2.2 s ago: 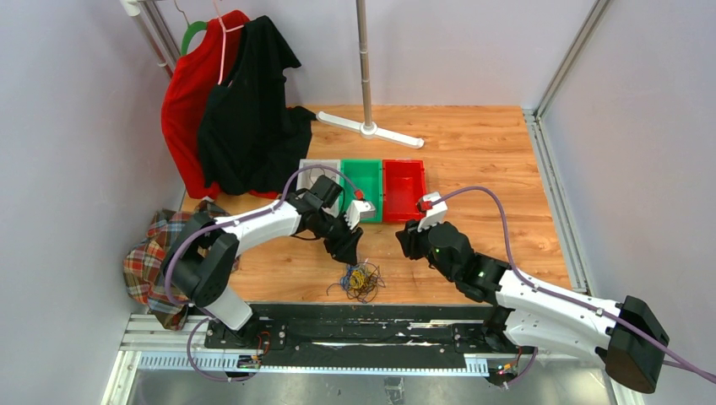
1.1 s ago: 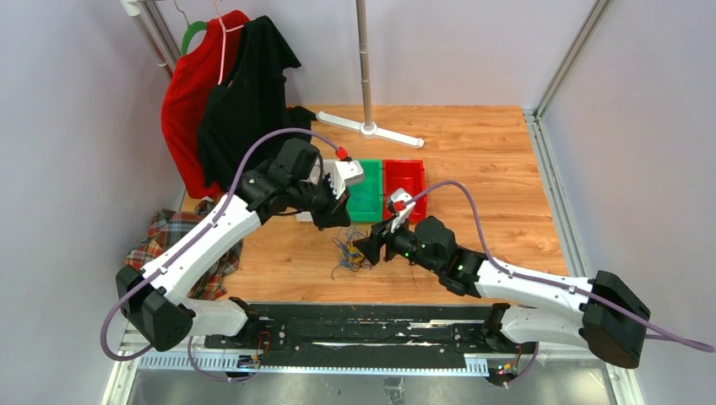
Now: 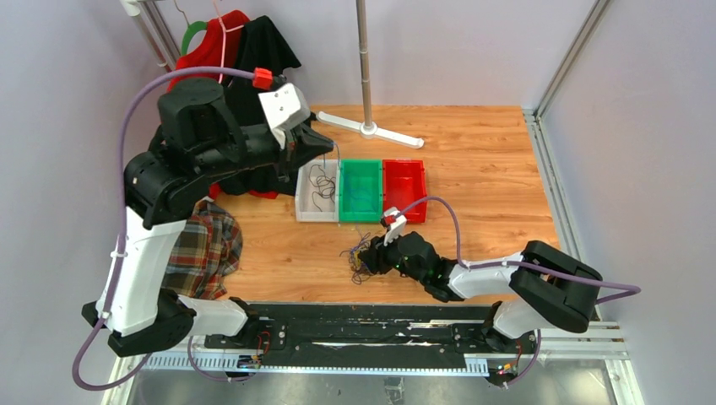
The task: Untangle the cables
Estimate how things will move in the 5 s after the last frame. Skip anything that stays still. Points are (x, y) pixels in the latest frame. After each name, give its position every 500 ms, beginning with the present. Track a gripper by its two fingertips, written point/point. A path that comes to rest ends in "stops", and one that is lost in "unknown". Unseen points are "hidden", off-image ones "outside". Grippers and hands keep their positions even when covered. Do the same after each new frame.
tangled dark cable bundle: (362, 260) (366, 259) (366, 252) (371, 252) (371, 253) (368, 245) stops
blue cable: (349, 218) (338, 165) (315, 122) (290, 101) (274, 123) (362, 130) (370, 139) (378, 146) (377, 129) (365, 148) (360, 188)
yellow cable: (362, 257) (365, 255) (366, 245) (376, 245) (376, 241) (374, 232) stops
yellow cable: (362, 257) (365, 255) (366, 245) (376, 245) (375, 241) (371, 233) stops
robot's left gripper: (334, 145)/(334, 145) (301, 56)/(301, 56) outside outside outside (333, 46)/(334, 46) (363, 62)/(363, 62) (369, 82)/(369, 82) (374, 48)/(374, 48) (372, 79)/(372, 79) (372, 122)/(373, 122)
robot's right gripper: (358, 255)/(366, 250) (363, 259)/(373, 253) (366, 257)/(369, 255) (376, 262)/(377, 262) (374, 257)/(384, 251) (377, 236)/(393, 227) (384, 232)/(400, 225) (392, 228)/(408, 222) (401, 228)/(417, 223) stops

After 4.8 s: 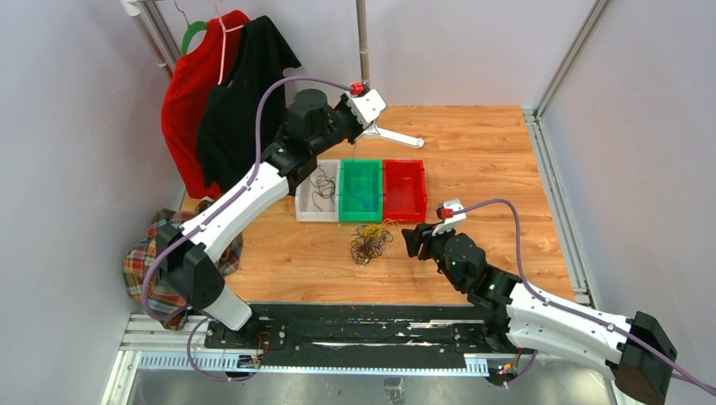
robot's left gripper: (373, 109)/(373, 109) (368, 146)/(368, 146) (372, 173)/(372, 173) (368, 160)/(377, 176) (361, 190)/(369, 210) (367, 226)/(372, 235) (369, 247)/(369, 247) (366, 239)/(366, 239) (366, 223)/(366, 223) (367, 232)/(367, 232) (372, 218)/(372, 218)
robot's right gripper: (404, 229)/(419, 224) (409, 225)/(425, 221) (414, 224)/(430, 221) (411, 226)/(426, 224) (411, 224)/(426, 221) (412, 226)/(426, 223) (409, 228)/(420, 226) (396, 233)/(410, 228) (375, 233)/(389, 222) (360, 232)/(374, 220) (369, 242)/(376, 238)

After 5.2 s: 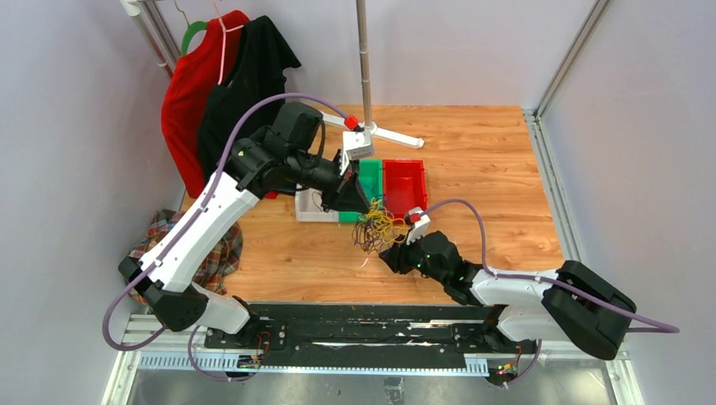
tangled dark cable bundle: (375, 229) (356, 246) (346, 257) (339, 267) (338, 266) (342, 256) (355, 255) (356, 252) (351, 257) (349, 257) (350, 249)
yellow cable: (380, 222) (358, 235) (347, 246) (339, 256) (338, 257) (343, 250) (351, 252) (351, 249) (345, 253) (342, 254) (346, 245)
yellow cable: (380, 224) (358, 235) (347, 246) (339, 256) (338, 257) (343, 250) (351, 252) (351, 249) (345, 253) stops
robot's left gripper: (370, 210)/(370, 210) (360, 222)/(360, 222) (351, 245)/(351, 245) (335, 250)/(335, 250) (332, 250)/(332, 250) (329, 248)/(329, 248) (318, 229)/(326, 258) (337, 223)/(341, 244) (341, 233)/(342, 246) (342, 237)/(342, 237) (347, 225)/(347, 226)
robot's right gripper: (380, 254)/(385, 251) (382, 233)/(395, 226) (368, 246)/(379, 239) (359, 252)/(371, 244) (349, 256)/(359, 249) (349, 245)/(349, 245) (355, 230)/(355, 230) (348, 236)/(348, 236) (342, 238)/(342, 237) (341, 234)/(341, 232) (348, 234)/(361, 217)

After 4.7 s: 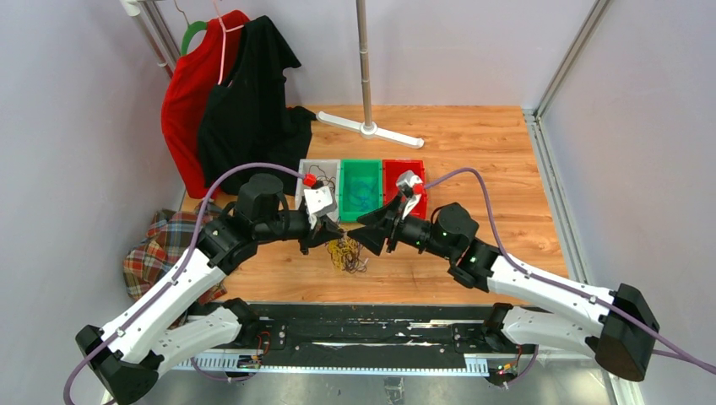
tangled dark cable bundle: (349, 255) (351, 244) (350, 233) (336, 261) (344, 258) (348, 253) (343, 257) (358, 254) (367, 266) (372, 282) (375, 283)
yellow cable: (341, 253) (350, 239) (350, 228) (352, 230) (355, 230) (356, 230) (355, 230) (360, 227) (362, 216) (364, 187) (360, 136)
yellow cable: (341, 253) (349, 247) (348, 239) (337, 256) (342, 260) (346, 259) (346, 259) (357, 254) (363, 266) (367, 280) (371, 282)
robot's left gripper: (343, 234)/(343, 234) (349, 222)/(349, 222) (352, 221)/(352, 221) (360, 219)/(360, 219) (363, 205)/(363, 205) (364, 205)/(364, 206) (363, 207)/(363, 207) (363, 207)/(363, 207) (362, 197)/(362, 197) (364, 160)/(364, 160) (340, 103)/(340, 103)
robot's right gripper: (348, 232)/(356, 220) (345, 236)/(359, 218) (342, 220)/(359, 205) (337, 219)/(354, 207) (361, 241)/(377, 233) (373, 217)/(392, 204) (347, 233)/(360, 214) (333, 229)/(343, 214) (340, 236)/(345, 229) (358, 259)/(363, 254) (361, 259)/(370, 251)

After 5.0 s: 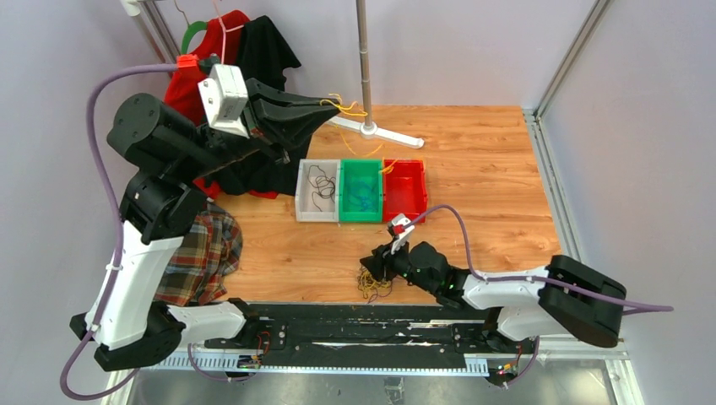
tangled dark cable bundle: (375, 283) (391, 278) stops
yellow cable: (360, 134) (383, 182) (399, 187) (401, 190) stops
yellow cable: (371, 282) (394, 282) stops
robot's left gripper: (341, 104)/(341, 104) (380, 144)/(380, 144) (406, 145)/(406, 145) (412, 151)/(412, 151) (415, 177)/(415, 177) (403, 180)/(408, 187) (392, 172)/(406, 194) (378, 213)/(385, 233) (390, 251)/(393, 269) (403, 258)/(404, 267) (400, 262)/(400, 262)
robot's right gripper: (361, 259)/(371, 251) (372, 228)/(391, 218) (413, 214)/(435, 213) (432, 211)/(452, 213) (439, 204)/(460, 207) (443, 202)/(463, 205) (446, 201)/(467, 203) (435, 207)/(455, 208) (436, 213)/(454, 215) (442, 216)/(456, 217) (438, 219)/(449, 219)

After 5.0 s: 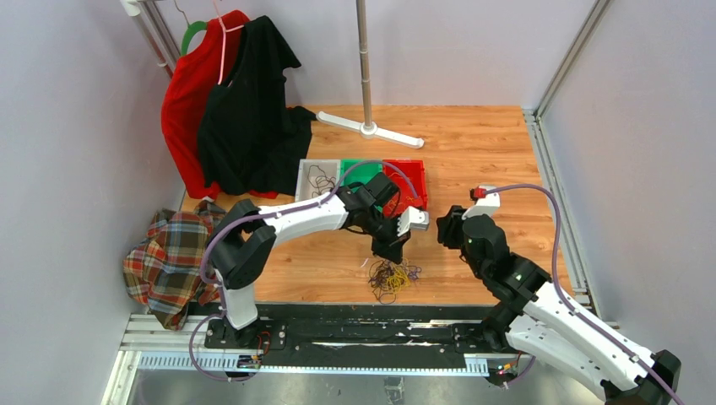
tangled dark cable bundle: (392, 277) (376, 255) (353, 257) (336, 238) (340, 245) (325, 243) (350, 254) (374, 263) stops
yellow cable: (394, 280) (381, 242) (356, 232) (351, 214) (349, 215) (341, 218) (343, 202) (339, 173) (282, 115) (276, 127) (340, 196)
robot's left gripper: (401, 263)/(401, 263) (375, 216)/(375, 216) (360, 203)/(360, 203) (361, 186)/(361, 186) (359, 181)/(359, 181) (359, 182)/(359, 182) (351, 158)/(351, 158) (300, 70)/(300, 71) outside (292, 77)/(293, 77) (334, 124)/(334, 124)
robot's right gripper: (439, 219)/(450, 219) (396, 225)/(413, 216) (358, 229)/(369, 213) (347, 232)/(351, 226) (349, 240)/(359, 231) (331, 248)/(341, 237) (352, 247)/(353, 246) (386, 259)/(387, 259) (396, 262)/(396, 262) (364, 225)/(384, 211) (362, 218)/(380, 200)

